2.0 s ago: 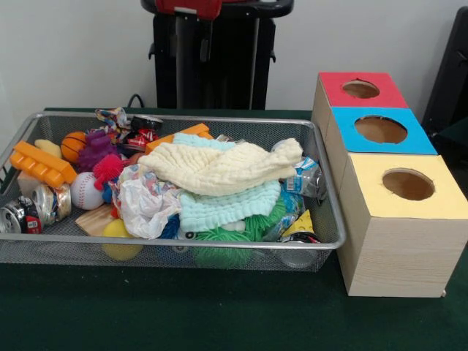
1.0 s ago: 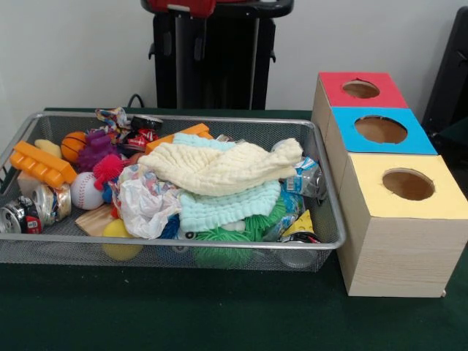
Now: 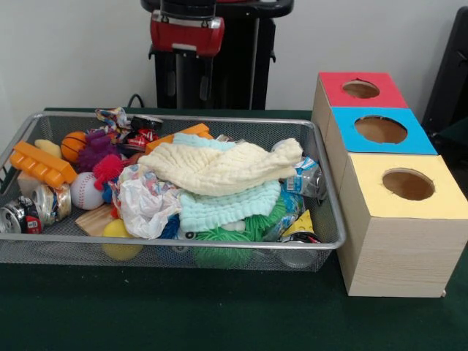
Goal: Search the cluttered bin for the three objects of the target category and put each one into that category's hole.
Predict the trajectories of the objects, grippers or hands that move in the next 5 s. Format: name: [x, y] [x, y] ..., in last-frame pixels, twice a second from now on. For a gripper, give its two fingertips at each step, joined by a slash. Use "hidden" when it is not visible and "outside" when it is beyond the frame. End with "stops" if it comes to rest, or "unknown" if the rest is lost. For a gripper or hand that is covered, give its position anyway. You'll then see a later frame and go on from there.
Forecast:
cream cloth: [219, 167] [219, 167] [219, 167] [221, 170] [216, 172] [212, 173] [200, 166] [171, 147] [133, 144] [111, 144] [101, 147]
light blue cloth: [222, 186] [222, 186] [222, 186] [221, 188] [216, 189] [213, 191] [208, 192] [171, 180] [116, 175] [87, 174] [77, 177]
large white and polka-dot crumpled paper: [146, 201] [146, 201] [146, 201] [146, 197] [139, 193] [136, 193] [122, 206] [86, 210] [69, 216] [62, 219] [60, 220]
gripper: [197, 95]/[171, 92] [202, 131]/[176, 128] [210, 161]/[184, 159] [208, 187]/[183, 185] [199, 199]/[176, 197] [187, 200]/[187, 200] [181, 173]/[181, 173] [146, 123]/[146, 123] [105, 108]/[105, 108] [88, 109]/[88, 109] [83, 112]/[83, 112]

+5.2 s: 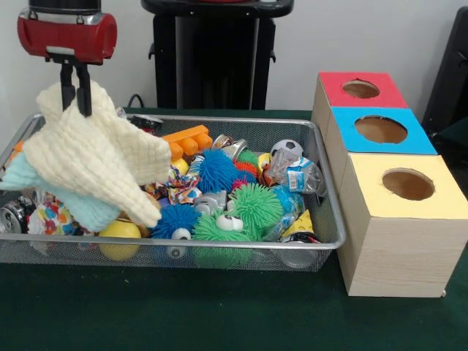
cream cloth: [94, 149] [65, 149] [57, 166] [62, 195] stops
light blue cloth: [69, 179] [44, 179] [40, 189] [50, 203] stops
gripper: [72, 115]/[72, 115] [40, 115]/[40, 115] [27, 118]/[27, 118] [45, 123]/[15, 119] [54, 125]/[23, 121] [115, 134]/[82, 131] [181, 136]/[152, 136] [173, 152]/[145, 151] [175, 156]/[149, 155] [176, 153]/[151, 151] [172, 155]/[147, 152]

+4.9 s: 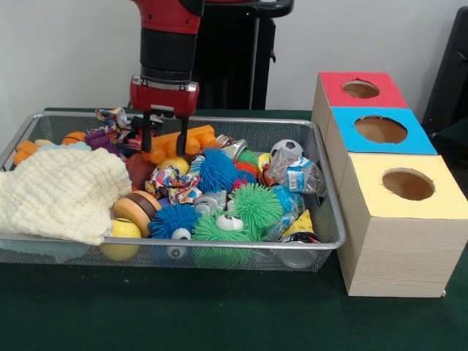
gripper: [173, 154]/[148, 151] [170, 156]/[146, 153] [164, 163]/[140, 159] [159, 165]/[134, 161] [158, 166]/[134, 161] [158, 166]/[134, 161] [164, 163]/[140, 158] [166, 168]/[140, 164] [165, 181]/[140, 176] [182, 196]/[157, 192] [184, 199]/[159, 195]

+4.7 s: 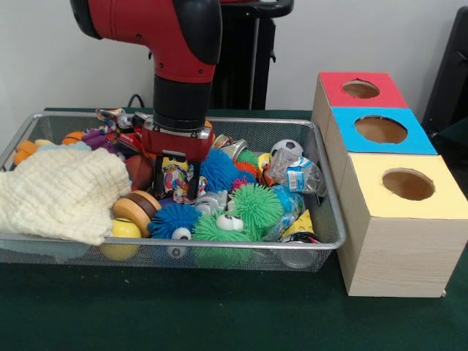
gripper: [184, 197]/[159, 193] [182, 202]/[162, 199] [171, 201]/[171, 201] [148, 170]/[148, 170] [109, 124]/[109, 124] [114, 128]/[105, 126] [161, 144]/[132, 140] [194, 158]/[165, 155] [202, 178]/[174, 175] [199, 186]/[171, 184] [195, 182]/[168, 180]

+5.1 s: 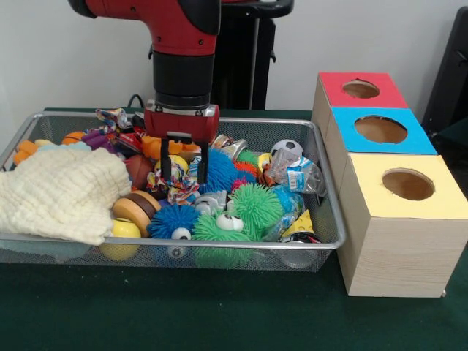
gripper: [194, 182]/[167, 180] [195, 190]/[169, 188] [191, 197]/[173, 195] [183, 197]/[183, 197] [186, 170]/[186, 170] [181, 112]/[181, 112] [184, 115]/[153, 111] [190, 114]/[161, 110] [210, 112]/[182, 110] [226, 126]/[200, 124] [228, 127]/[203, 126]

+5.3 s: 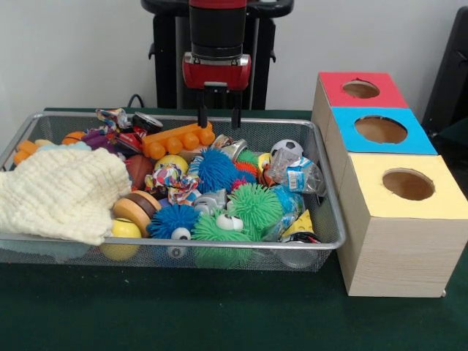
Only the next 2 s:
gripper: [228, 127]/[204, 126] [220, 117]/[195, 115] [213, 36]/[186, 33] outside [217, 42]/[188, 38]

